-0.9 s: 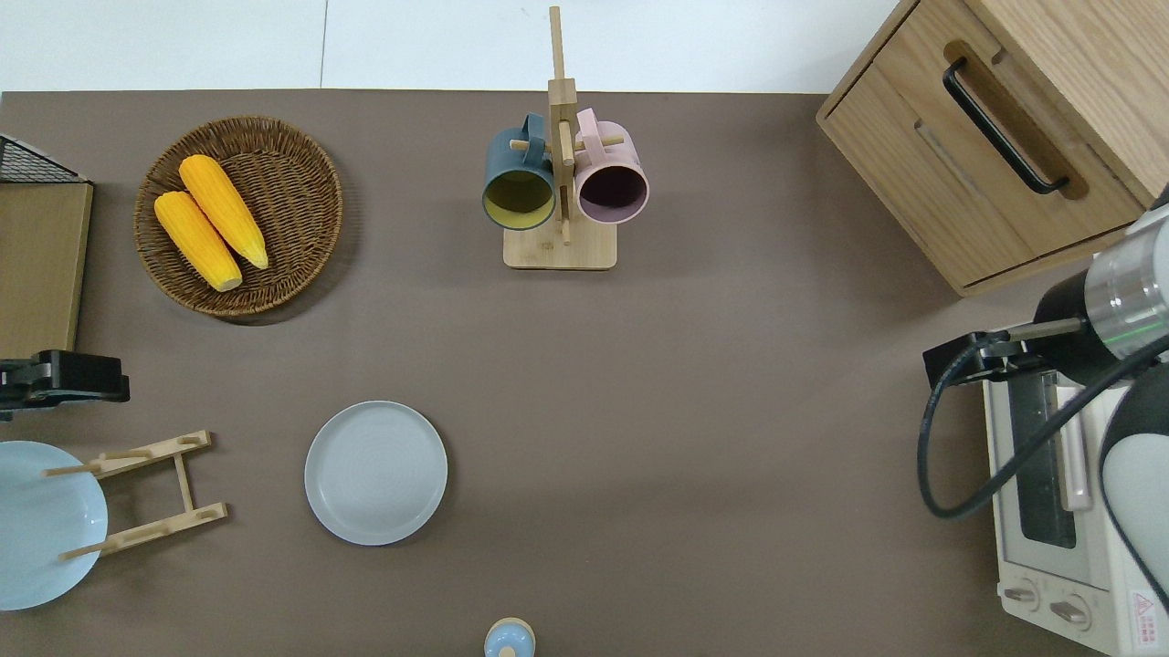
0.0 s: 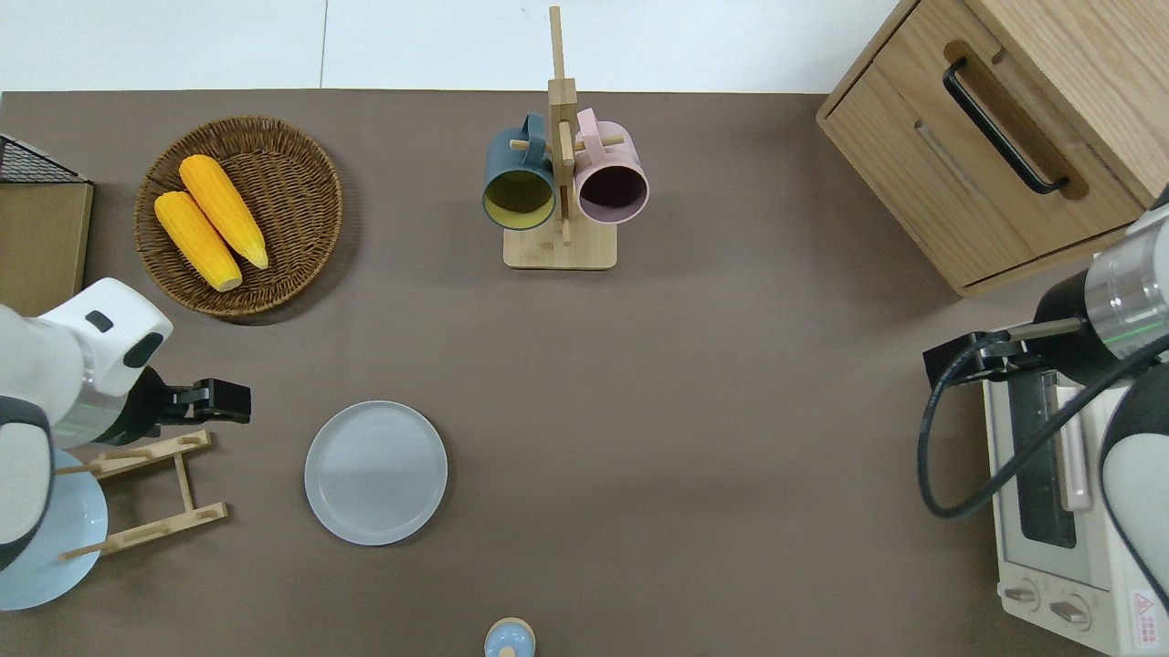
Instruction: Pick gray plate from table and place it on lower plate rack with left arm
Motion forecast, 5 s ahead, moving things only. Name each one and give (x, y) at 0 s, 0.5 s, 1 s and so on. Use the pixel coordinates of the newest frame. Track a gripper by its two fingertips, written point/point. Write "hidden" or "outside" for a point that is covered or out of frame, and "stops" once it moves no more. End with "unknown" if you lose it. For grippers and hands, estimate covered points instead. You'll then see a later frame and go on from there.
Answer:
gray plate: (376, 473) (376, 473) (376, 473) (372, 466) (365, 456) (359, 446) (267, 434) (142, 462) (113, 468) (91, 475) (102, 478)
robot's left gripper: (245, 415)/(161, 429) (312, 444)/(240, 454) (334, 470)/(269, 481) (335, 473)/(298, 481) (321, 474)/(313, 476) (297, 461)/(295, 462) (191, 450)/(188, 450) (55, 472)/(51, 472) (18, 477)/(14, 478) outside (19, 497)/(15, 498)

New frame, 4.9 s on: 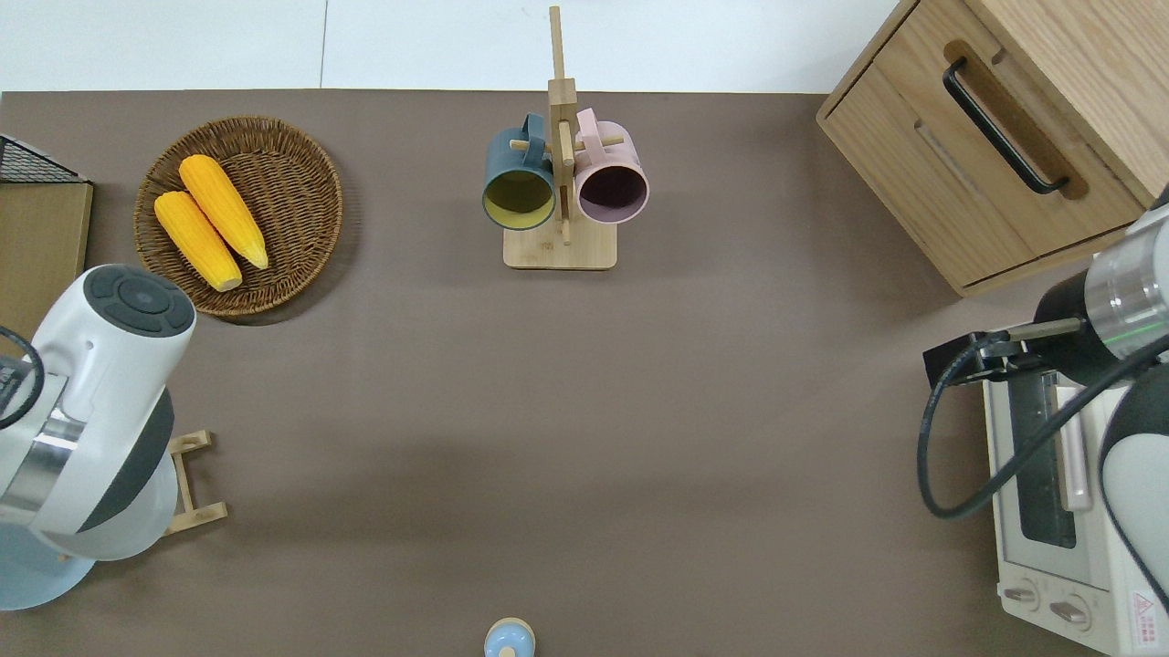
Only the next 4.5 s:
gray plate: (99, 478) (123, 476) (113, 476) (124, 485) stops
robot's left gripper: (13, 497)/(9, 498) (53, 493)/(49, 494) (40, 490)/(36, 491) (55, 496)/(51, 497) (100, 494)/(41, 502) (218, 447)/(126, 475) (238, 394)/(144, 435) (146, 361)/(39, 391) (71, 392)/outside unknown

